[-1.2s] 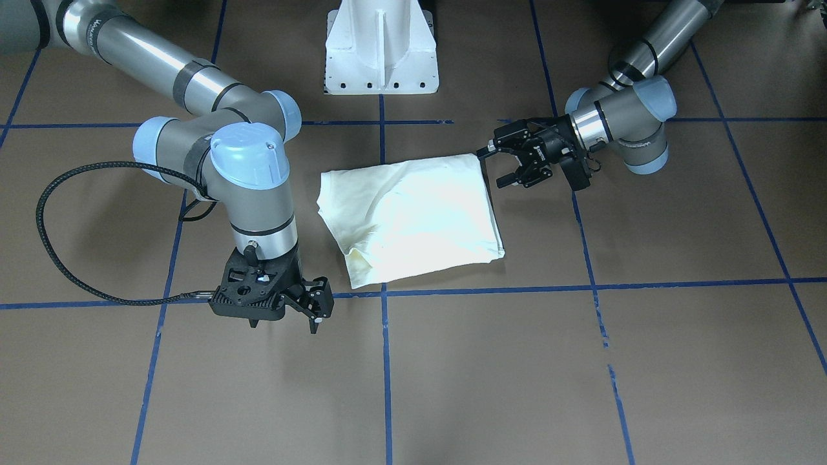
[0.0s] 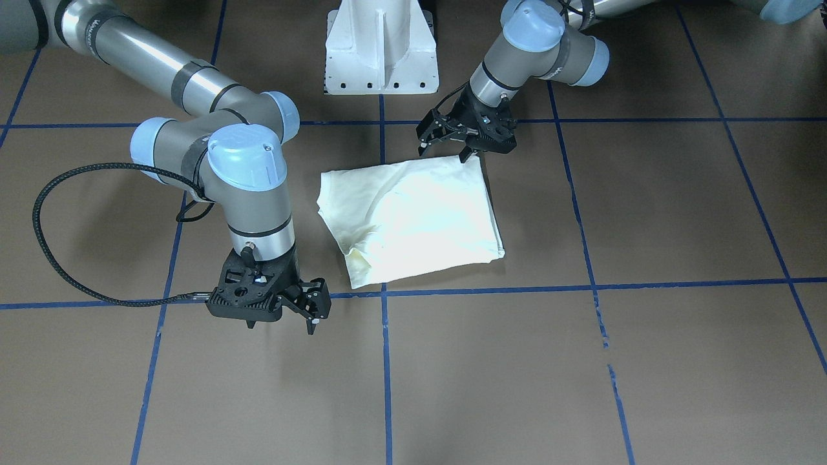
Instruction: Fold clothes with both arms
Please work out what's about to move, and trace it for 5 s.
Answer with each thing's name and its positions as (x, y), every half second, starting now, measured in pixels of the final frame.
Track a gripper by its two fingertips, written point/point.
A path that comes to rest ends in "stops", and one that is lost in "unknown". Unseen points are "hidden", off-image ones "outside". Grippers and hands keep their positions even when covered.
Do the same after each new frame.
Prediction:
robot's left gripper: (459, 161)/(421, 155) (470, 167)/(432, 163) (472, 166)/(435, 162) (471, 164)/(433, 160) (506, 165)/(461, 159) (614, 194)/(560, 183) (813, 204)/(743, 190) outside outside outside outside
robot's right gripper: (311, 329)/(256, 324) (311, 329)/(256, 324) (310, 329)/(256, 324) (310, 328)/(255, 323) (279, 326)/(222, 325) (122, 316)/(52, 326) outside outside outside outside outside

